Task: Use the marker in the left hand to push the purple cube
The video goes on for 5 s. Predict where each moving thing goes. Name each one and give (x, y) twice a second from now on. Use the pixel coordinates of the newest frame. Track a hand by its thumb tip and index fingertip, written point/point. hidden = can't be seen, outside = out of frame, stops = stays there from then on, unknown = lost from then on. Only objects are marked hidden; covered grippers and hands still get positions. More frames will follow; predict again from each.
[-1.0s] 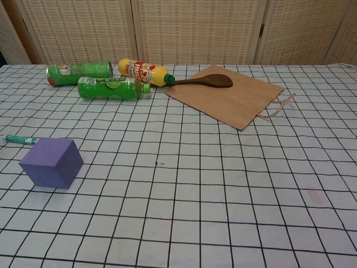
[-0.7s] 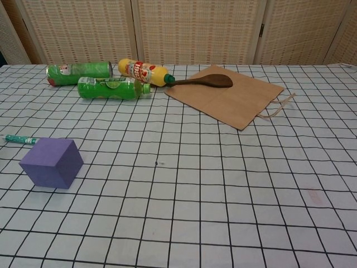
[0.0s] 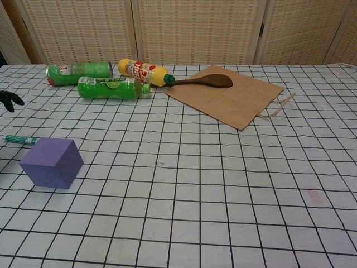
green marker with black cap: (32, 141) (32, 141) (32, 141) (30, 142) (27, 143) (28, 137) (2, 143) (12, 153) (24, 160) (46, 161) (68, 169)
purple cube: (52, 162) (52, 162) (52, 162) (52, 162) (52, 162) (52, 162) (52, 162) (63, 166) (76, 169) (98, 173) (119, 176)
left robot hand: (0, 127)/(12, 111) (15, 141)/(35, 126) (24, 146)/(35, 137) (22, 147)/(30, 139) (21, 147)/(28, 139) (24, 142)/(30, 134) (0, 150)/(2, 141) (9, 159)/(14, 150) (20, 165)/(28, 156) (41, 166)/(50, 158) (60, 171)/(69, 164)

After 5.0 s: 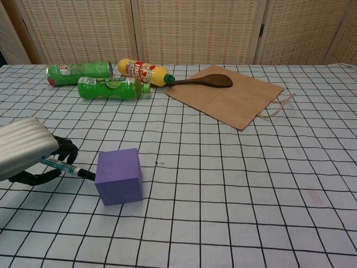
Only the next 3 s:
green marker with black cap: (68, 169) (105, 174) (129, 164) (145, 157) (151, 149) (109, 138) (52, 136)
purple cube: (119, 176) (152, 174) (175, 164) (191, 157) (204, 151) stops
left robot hand: (60, 171)/(69, 164) (93, 175)/(102, 167) (117, 165)/(125, 158) (134, 159)/(142, 152) (140, 151)/(148, 144) (100, 141)/(107, 133) (47, 140)/(53, 132)

